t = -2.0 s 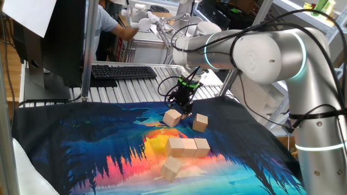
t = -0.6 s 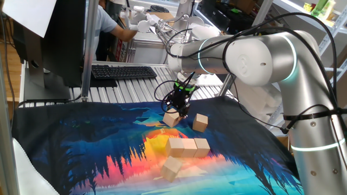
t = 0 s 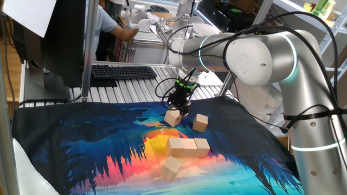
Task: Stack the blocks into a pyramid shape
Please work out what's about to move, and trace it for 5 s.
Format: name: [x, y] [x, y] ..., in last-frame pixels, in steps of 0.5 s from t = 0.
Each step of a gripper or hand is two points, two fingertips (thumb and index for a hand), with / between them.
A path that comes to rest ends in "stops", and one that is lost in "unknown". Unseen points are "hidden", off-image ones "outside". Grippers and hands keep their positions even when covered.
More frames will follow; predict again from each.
wooden cube: [173, 118] [179, 118] [185, 120] [190, 122] [196, 125] [198, 126] [200, 128] [201, 129] stops
human hand: [140, 25]/[143, 23] [145, 24]/[149, 21] [148, 24]/[152, 22] [151, 24]/[155, 22] [153, 25]/[157, 23] [154, 25]/[158, 23] [155, 25]/[159, 23] [154, 26]/[158, 23] [150, 27]/[153, 24] [147, 28]/[150, 26] [146, 30]/[150, 28]
gripper: [171, 111]/[179, 118] [178, 112]/[186, 118] [187, 115]/[195, 122] [193, 121]/[201, 128] [193, 120]/[201, 126] [197, 121]/[204, 128] [199, 122]/[206, 129] [198, 123]/[206, 130] [198, 123]/[206, 131] [199, 123]/[205, 131] [202, 126]/[208, 135]

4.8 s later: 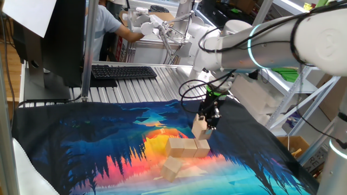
wooden cube: [202, 131] [201, 132] [200, 134] [199, 135] [199, 138] stops
gripper: [201, 124]/[207, 132] [200, 126]/[206, 135] [200, 127]/[205, 136] [199, 129]/[203, 138] [199, 130]/[204, 140] [199, 131]/[203, 140] stops

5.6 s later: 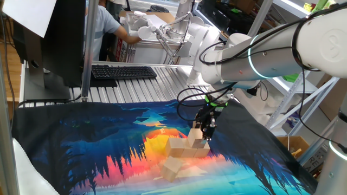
human hand: [144, 34]/[147, 31] [145, 30]/[149, 28] [146, 28]/[150, 26] [146, 25]/[150, 23] [146, 24]/[150, 22] [144, 23]/[147, 21] [140, 22]/[138, 18] [137, 22]/[134, 18] [135, 23]/[131, 18] stops
gripper: [197, 129]/[202, 142] [200, 126]/[208, 139] [200, 123]/[207, 132] [201, 117]/[209, 125] [202, 114]/[211, 121] [203, 113]/[213, 120] [200, 112]/[211, 117] [196, 113]/[209, 119] [194, 113]/[208, 119] [191, 111]/[209, 119] [191, 111]/[209, 118]

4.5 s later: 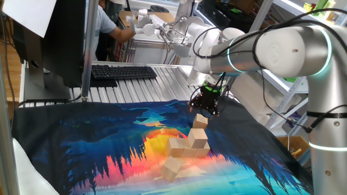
human hand: [134, 24]/[130, 18] [134, 24]/[130, 19] [134, 24]/[130, 19] [133, 24]/[129, 19] [133, 24]/[129, 19] [134, 25]/[130, 20] [135, 26]/[131, 21] [136, 27]/[133, 23] [136, 28]/[134, 23] stops
gripper: [192, 112]/[208, 118] [191, 111]/[209, 118] [191, 112]/[209, 118] [191, 112]/[209, 118] [192, 113]/[207, 118] [192, 113]/[210, 118] [193, 114]/[211, 119] [194, 117]/[209, 121] stops

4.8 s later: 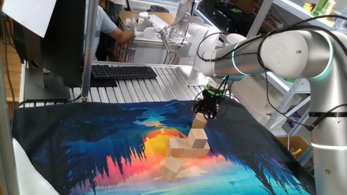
wooden cube: [200, 121] [195, 119] [192, 119] [191, 119] [192, 116] [193, 111] [193, 113] [192, 114] [191, 114] [190, 113] [189, 113]
human hand: [136, 26]/[134, 22] [136, 26]/[138, 22] [137, 25]/[139, 22] [137, 25]/[140, 22] [138, 23]/[141, 21] [139, 21]/[142, 19] [139, 22]/[141, 20] [140, 24]/[143, 22] [143, 26]/[147, 23] [145, 26]/[148, 24] [146, 26]/[150, 24]
gripper: [194, 117]/[204, 121] [191, 114]/[201, 118] [188, 113]/[198, 118] [188, 113]/[198, 119] [191, 108]/[200, 115] [191, 106]/[200, 113] [189, 108]/[198, 114] [189, 109]/[199, 115] [189, 108]/[198, 114] [188, 109]/[197, 116] [187, 107]/[194, 115]

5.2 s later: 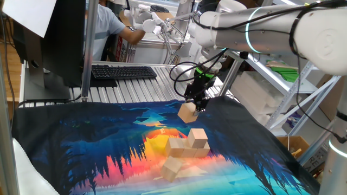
wooden cube: [188, 113] [185, 115] [184, 121] [184, 126] [184, 130] [185, 132] [185, 133] [185, 133] stops
human hand: [147, 26]/[151, 24] [147, 27]/[151, 25] [146, 31]/[150, 29] [146, 34]/[150, 32] [146, 36]/[150, 33] [146, 37]/[150, 34] stops
gripper: [186, 107]/[193, 115] [185, 109]/[191, 117] [184, 116]/[189, 124] [183, 121]/[188, 130] [184, 123]/[188, 132] [185, 126]/[190, 135] [185, 126]/[189, 135] [185, 127]/[188, 136] stops

